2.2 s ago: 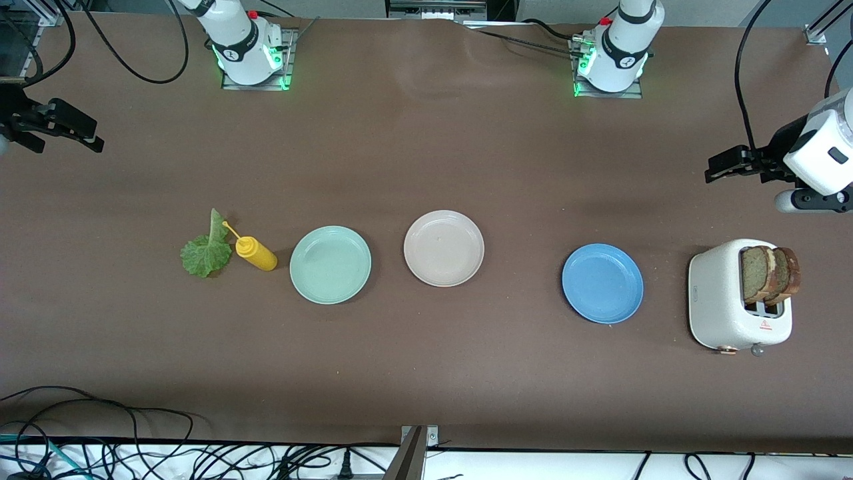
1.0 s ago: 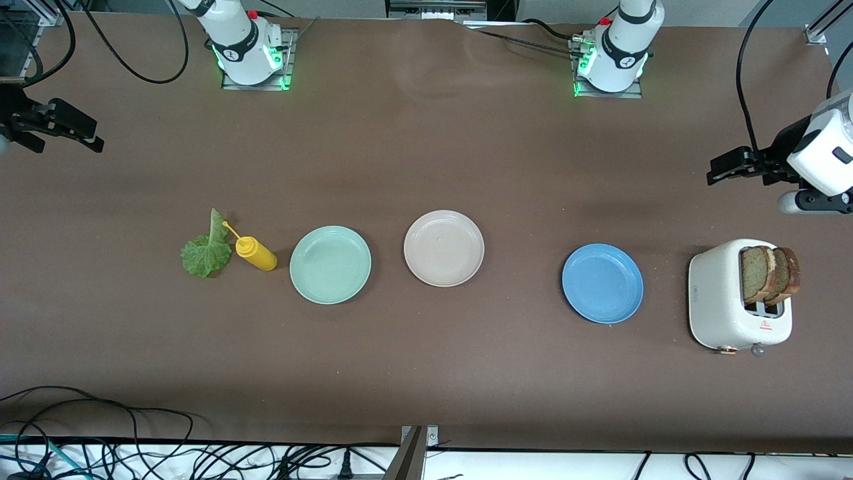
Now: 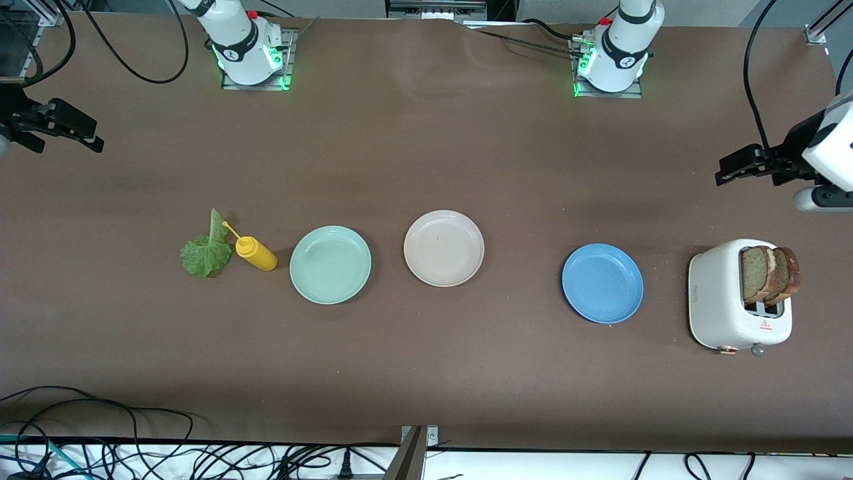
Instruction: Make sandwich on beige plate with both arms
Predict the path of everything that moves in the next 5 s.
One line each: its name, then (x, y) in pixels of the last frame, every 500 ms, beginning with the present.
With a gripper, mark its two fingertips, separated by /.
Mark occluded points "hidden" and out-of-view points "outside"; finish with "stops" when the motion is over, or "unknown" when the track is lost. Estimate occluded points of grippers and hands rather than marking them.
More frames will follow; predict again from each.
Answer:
robot's left gripper: (719, 180)/(771, 180) (722, 179)/(775, 180) (719, 185)/(771, 184) (727, 191)/(781, 189) (731, 203)/(785, 205) (754, 226)/(805, 231) (757, 254)/(805, 256) (749, 264)/(796, 266) (744, 268)/(789, 269) (740, 272)/(785, 274) (741, 277)/(785, 278)

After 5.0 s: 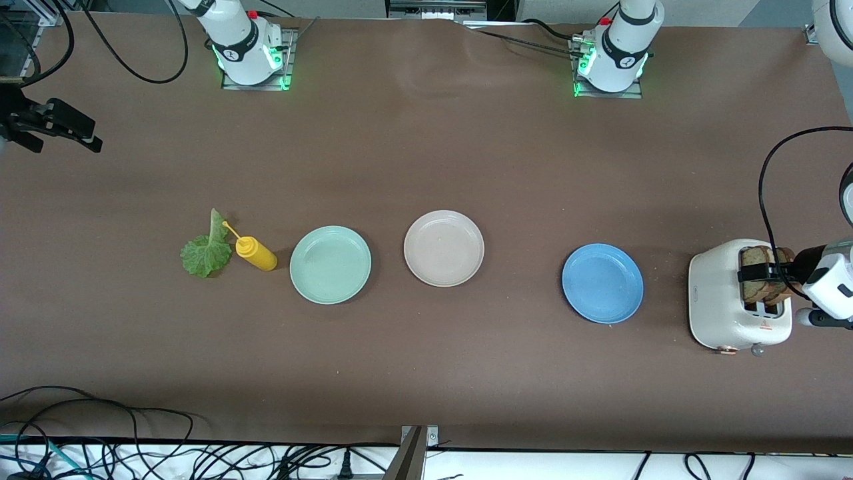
slice of bread: (756, 275) (756, 275) (756, 275) (756, 275) (756, 275) (758, 275) (760, 276) (762, 277) (741, 268) (666, 255) (574, 243)
robot's left gripper: (741, 277)/(786, 278) (737, 280)/(781, 281) (732, 281)/(773, 282) (738, 278)/(768, 281) (749, 276)/(766, 279) (761, 276)/(767, 277) (759, 279)/(764, 279) (762, 275)/(767, 276) (752, 265)/(757, 266) (674, 253)/(678, 254) (577, 243)/(580, 243)

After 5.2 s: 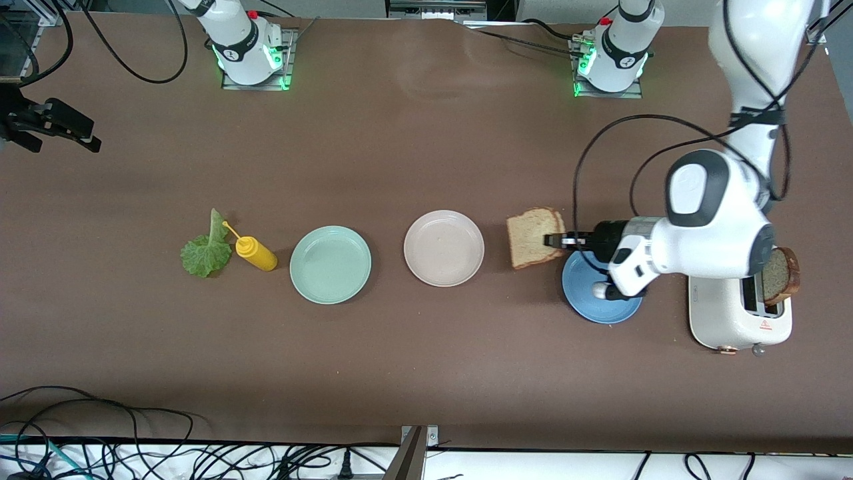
slice of bread: (536, 237) (478, 245) (457, 248) (445, 250) (434, 252) (445, 255) stops
robot's left gripper: (545, 239)/(548, 239) (484, 247)/(486, 247) (456, 253)/(459, 253) (441, 252)/(444, 251) (440, 253)/(450, 252) (463, 269)/(491, 265) (490, 276)/(520, 273) (540, 275)/(572, 272) (590, 263)/(628, 262) (626, 262)/(666, 263) (645, 257)/(686, 260)
robot's right gripper: (41, 147)/(96, 147) (38, 147)/(93, 147) (36, 146)/(91, 147) (36, 146)/(91, 147) (36, 146)/(91, 147) (36, 146)/(91, 147) (37, 146)/(91, 147) (44, 149)/(98, 149) (57, 157)/(108, 157) (77, 164)/(124, 165) (114, 188)/(157, 189)

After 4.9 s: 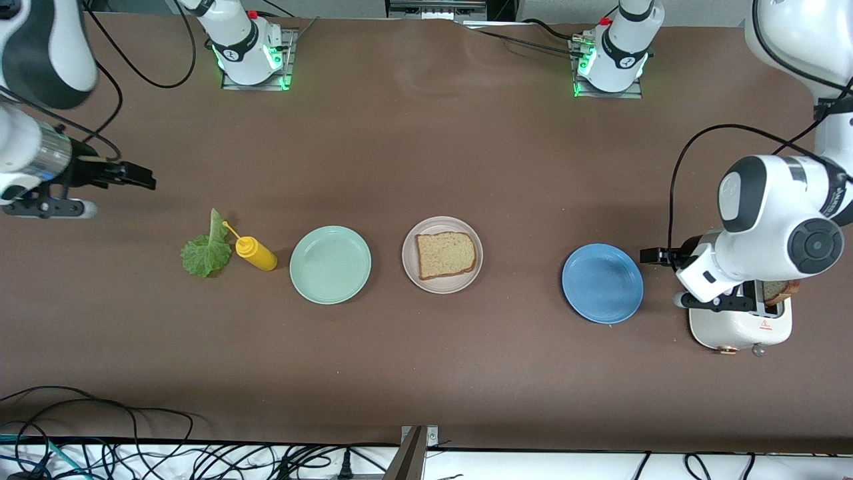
green lettuce leaf: (207, 249) (207, 249) (207, 249) (207, 249) (206, 251) (193, 252) (175, 253) (197, 254) (307, 255) (394, 260) (427, 267)
robot's left gripper: (643, 259)/(684, 262) (657, 244)/(700, 247) (664, 232)/(708, 237) (673, 231)/(719, 236) (680, 222)/(728, 227) (688, 194)/(737, 198) (702, 168)/(753, 173) (695, 178)/(744, 182) (693, 181)/(743, 185) (693, 184)/(743, 188) (701, 186)/(752, 190)
robot's right gripper: (106, 183)/(150, 185) (145, 199)/(184, 200) (170, 215)/(205, 216) (187, 226)/(220, 227) (198, 228)/(217, 228) (202, 232)/(203, 232) (162, 231)/(163, 231) (212, 219)/(213, 220) (351, 225)/(352, 226) (425, 250)/(425, 251) (453, 254)/(454, 258)

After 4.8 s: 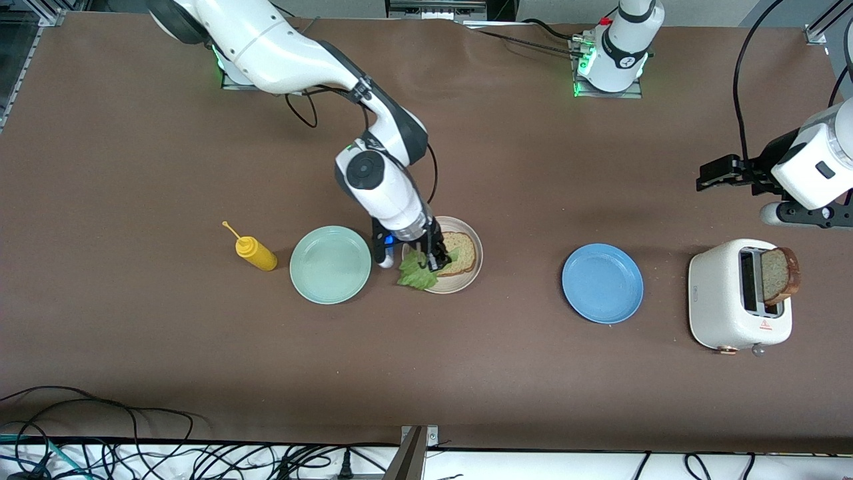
robot's right gripper: (446, 260)/(447, 263) (449, 245)/(453, 263) (403, 230)/(425, 259) (305, 238)/(343, 257) (199, 242)/(247, 242) (144, 248)/(178, 230) (150, 257)/(164, 228) (186, 272)/(191, 237) (208, 284)/(210, 248) (231, 284)/(229, 248) (249, 276)/(246, 241)

